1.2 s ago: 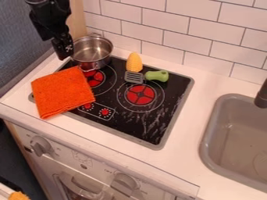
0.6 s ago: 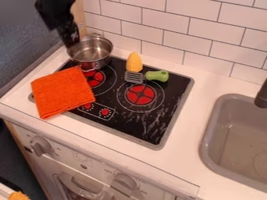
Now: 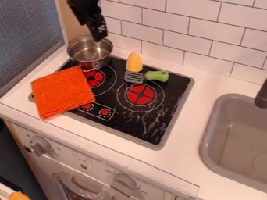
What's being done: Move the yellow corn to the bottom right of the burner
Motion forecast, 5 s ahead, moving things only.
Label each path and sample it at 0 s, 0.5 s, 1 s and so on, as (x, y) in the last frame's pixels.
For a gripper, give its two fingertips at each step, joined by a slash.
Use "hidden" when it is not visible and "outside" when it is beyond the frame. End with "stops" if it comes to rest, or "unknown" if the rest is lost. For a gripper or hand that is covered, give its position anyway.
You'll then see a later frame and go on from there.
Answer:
yellow toy corn: (134, 63) (134, 63) (134, 63) (134, 63) (133, 62) (130, 56) (125, 38) (124, 44) (123, 73) (121, 100) (127, 113)
black robot gripper: (101, 38)/(95, 37) (135, 45)/(129, 43) (139, 60)/(133, 55) (139, 67)/(135, 61) (138, 67)/(134, 61) (135, 60)/(131, 55) (130, 43)/(126, 37) (128, 49)/(124, 43) (126, 79)/(123, 72) (122, 107)/(121, 98) (128, 119)/(127, 110)

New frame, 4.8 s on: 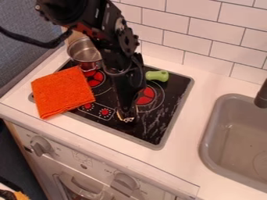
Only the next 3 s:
yellow toy corn: (126, 111) (127, 116) stops
black robot gripper: (128, 119)/(126, 109) (127, 120)/(127, 111) (129, 122)/(127, 111) (128, 107)/(126, 96) (126, 92)/(127, 84) (125, 88)/(129, 81) (125, 88)/(129, 81)

